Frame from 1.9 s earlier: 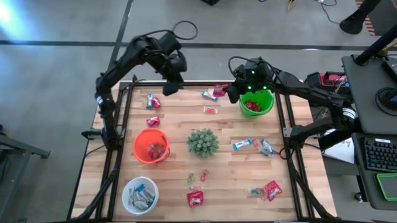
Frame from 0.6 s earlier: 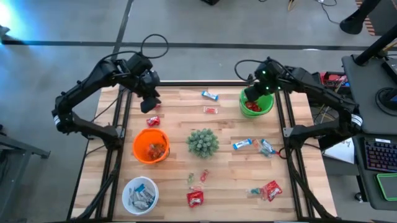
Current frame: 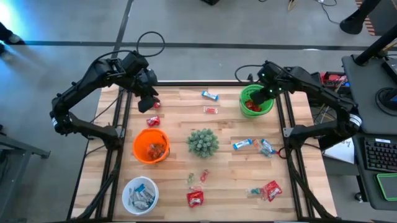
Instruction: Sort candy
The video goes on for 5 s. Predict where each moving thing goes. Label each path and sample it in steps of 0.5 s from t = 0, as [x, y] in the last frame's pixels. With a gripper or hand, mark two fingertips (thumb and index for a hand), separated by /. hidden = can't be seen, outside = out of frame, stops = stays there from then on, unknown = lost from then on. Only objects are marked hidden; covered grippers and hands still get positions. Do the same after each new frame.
hand on the left: outside outside outside outside [67, 3]/[70, 7] [111, 1]/[113, 5] [149, 6]/[152, 10] [174, 14]/[177, 20] [189, 12]/[192, 17] [192, 5]/[194, 9] [181, 0]/[184, 3]
hand on the right: outside outside outside outside outside [152, 4]/[155, 7] [166, 5]/[169, 9] [191, 12]/[194, 15] outside outside outside
robot's right gripper: [262, 97]/[262, 96] [261, 101]/[261, 101] [260, 101]/[260, 100] [258, 102]/[259, 101] [257, 102]/[261, 100] [255, 99]/[259, 97] [254, 94]/[258, 92] [252, 86]/[256, 84] [247, 87]/[250, 85] [247, 87]/[250, 85] [242, 97]/[244, 95]

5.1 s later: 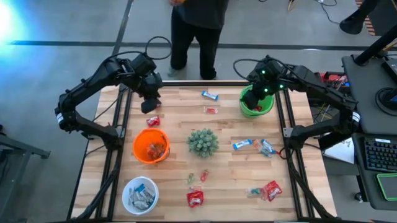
hand on the right: outside outside [203, 34]/[210, 40] [181, 32]/[191, 38] [194, 15]/[203, 30] [221, 4]/[226, 7] outside outside outside outside [210, 5]/[213, 14]
robot's left gripper: [160, 98]/[161, 103] [158, 105]/[158, 111] [156, 117]/[154, 123] [149, 137]/[146, 143] [143, 147]/[139, 153] [140, 147]/[135, 154] [142, 148]/[137, 154] [143, 148]/[138, 154] stops
robot's right gripper: [241, 100]/[243, 98] [235, 114]/[237, 112] [233, 132]/[236, 130] [219, 153]/[221, 150] [209, 164]/[213, 159] [210, 178]/[215, 173] [209, 181]/[214, 175] [207, 185]/[212, 180] [206, 194]/[210, 189] [203, 197]/[207, 192] [204, 200]/[208, 195]

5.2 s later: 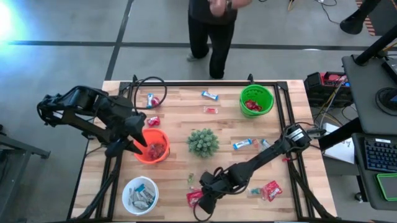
hand on the right: [210, 5]/[213, 14] [196, 15]/[201, 21] [189, 1]/[194, 5] outside outside outside outside outside outside outside outside
robot's left gripper: [146, 147]/[142, 154] [146, 147]/[143, 154] [146, 147]/[141, 154] [145, 148]/[140, 154] [143, 148]/[139, 154] [138, 146]/[133, 152] stops
robot's right gripper: [205, 201]/[208, 195] [201, 201]/[205, 196] [199, 199]/[204, 194] [199, 199]/[203, 195] [200, 198]/[200, 198] [194, 199]/[194, 199] [202, 193]/[202, 193] [201, 197]/[204, 192] [200, 197]/[204, 192] [198, 198]/[202, 193] [201, 199]/[201, 198]

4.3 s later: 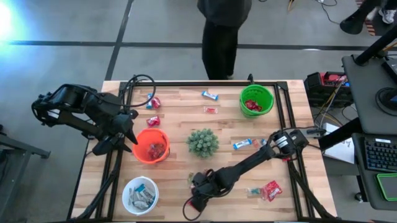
red candy packet: [195, 201] hidden hidden hidden hidden hidden [226, 113] hidden hidden [253, 102] [253, 101]
robot's left gripper: [136, 145]/[131, 152] [136, 145]/[131, 152] [136, 145]/[131, 152] [136, 145]/[131, 152] [137, 140]/[133, 147] [138, 138]/[134, 145] [142, 128]/[141, 135] [149, 122]/[150, 129] [149, 109]/[151, 116] [145, 96]/[150, 102] [149, 97]/[153, 103]
robot's right gripper: [199, 198]/[203, 192] [199, 199]/[202, 194] [201, 200]/[201, 200] [193, 200]/[193, 200] [200, 177]/[200, 177] [206, 156]/[206, 156] [225, 126]/[225, 126] [241, 99]/[241, 99] [258, 95]/[258, 95] [260, 95]/[260, 95] [257, 95]/[258, 94]

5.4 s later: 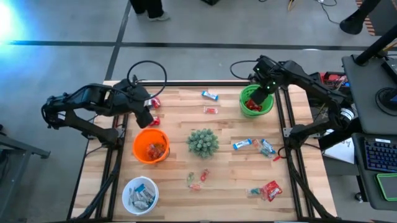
teal candy in clear wrapper: [265, 151] [265, 151] [265, 151] [265, 151] [265, 151] [265, 151] [265, 151] hidden hidden hidden [235, 126]
robot's left gripper: [147, 96]/[152, 105] [139, 96]/[143, 105] [135, 100]/[138, 109] [133, 100]/[136, 109] [132, 99]/[135, 108] [132, 99]/[135, 108] [132, 99]/[135, 108] [132, 99]/[135, 108] [132, 99]/[135, 108] [137, 97]/[140, 106] [156, 105]/[156, 114]
robot's right gripper: [260, 94]/[263, 92] [262, 108]/[266, 105] [268, 123]/[272, 121] [266, 141]/[272, 136] [260, 148]/[266, 144] [261, 154]/[267, 150] [261, 155]/[267, 152] [262, 155]/[265, 153] [259, 155]/[259, 155] [243, 147]/[244, 147] [234, 128]/[234, 128]

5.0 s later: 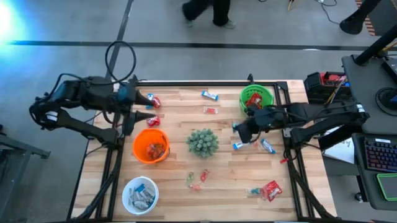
teal candy in clear wrapper: [235, 126] [224, 110] [218, 109] [215, 110] [213, 110] [212, 110] [210, 111] [207, 112] [205, 114] [180, 128] hidden
hand on the left: outside outside outside [346, 1]/[344, 4] [344, 21]/[341, 26] [366, 19]/[363, 24] [378, 13]/[375, 19] outside outside outside outside
robot's left gripper: [156, 105]/[156, 114] [176, 111]/[175, 121] [201, 110]/[201, 120] [210, 107]/[210, 117] [211, 106]/[210, 116] [211, 107]/[210, 117] [212, 108]/[211, 115] [211, 112]/[211, 112] [204, 117]/[204, 117] [172, 132]/[172, 132] [159, 140]/[159, 140]
robot's right gripper: [234, 128]/[234, 128] [223, 111]/[223, 111] [218, 109]/[218, 109] [214, 111]/[214, 111] [212, 111]/[212, 111] [210, 111]/[210, 111] [210, 111]/[210, 111] [210, 111]/[210, 111] [212, 112]/[213, 106] [226, 111]/[226, 104] [227, 112]/[228, 106]

